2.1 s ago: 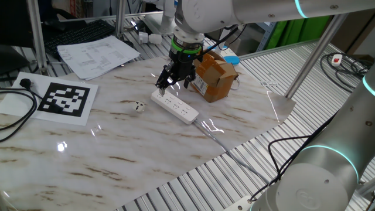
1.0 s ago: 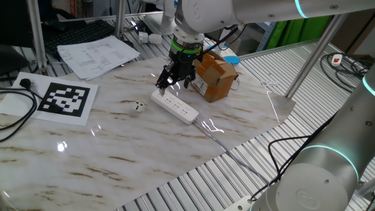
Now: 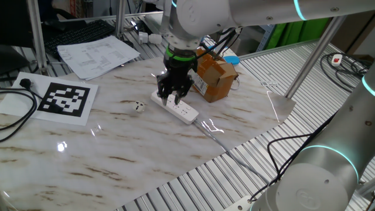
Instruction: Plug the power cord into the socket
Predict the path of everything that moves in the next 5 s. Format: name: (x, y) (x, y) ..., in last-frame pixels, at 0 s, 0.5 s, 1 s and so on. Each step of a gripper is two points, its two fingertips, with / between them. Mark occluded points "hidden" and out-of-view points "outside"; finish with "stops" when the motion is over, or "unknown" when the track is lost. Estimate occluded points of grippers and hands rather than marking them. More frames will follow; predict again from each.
gripper: (164, 104)/(176, 103) (164, 111)/(165, 111) (160, 114)/(160, 114) (155, 111)/(155, 111) (157, 111)/(157, 111) (157, 111)/(157, 111) (157, 111)/(157, 111) (156, 111)/(156, 111) (157, 111)/(157, 111) (153, 111)/(156, 112) (143, 106)/(147, 109)

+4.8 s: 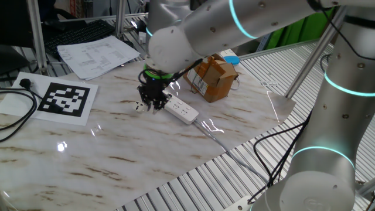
gripper: (149, 110)/(153, 112) (141, 104)/(145, 107) (136, 97)/(146, 104) (134, 95)/(145, 104) (134, 95)/(146, 104) (134, 96)/(145, 104) (133, 97)/(145, 105) stops

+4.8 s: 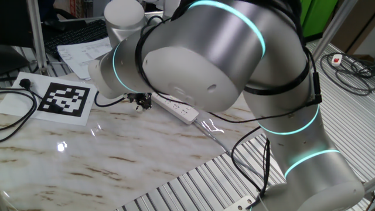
small white plug adapter: (139, 107) (139, 107) (139, 106) (138, 106) (138, 105) (139, 102) (141, 99) (144, 94) (148, 89) (151, 86) (155, 84)
gripper: (133, 99)/(144, 107) (133, 99)/(144, 106) (133, 99)/(145, 106) (133, 99)/(145, 106) (133, 99)/(145, 106) (133, 99)/(145, 106) (140, 93)/(149, 98) (142, 89)/(151, 94) (145, 86)/(153, 90) (148, 83)/(156, 87) (152, 81)/(160, 85)

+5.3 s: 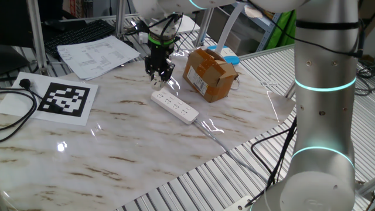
small white plug adapter: (156, 83) (160, 87) (161, 89) (161, 89) (160, 87) (157, 83) (157, 82) (157, 84) (158, 85) (160, 87) (161, 88)
gripper: (153, 81)/(161, 85) (159, 83)/(167, 86) (158, 86)/(166, 90) (159, 87)/(166, 91) (158, 85)/(165, 89) (155, 81)/(162, 86) (154, 80)/(162, 84) (154, 81)/(162, 85) (155, 83)/(163, 87) stops

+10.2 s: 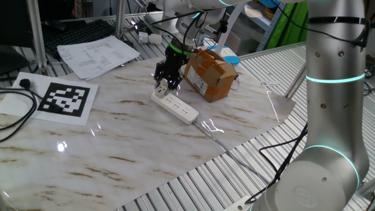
gripper: (157, 89)/(165, 94) (157, 89)/(165, 94) (157, 89)/(164, 94) (157, 89)/(164, 95) (155, 90)/(163, 95) (155, 90)/(162, 95) (154, 91)/(160, 97) (154, 92)/(160, 98) stops

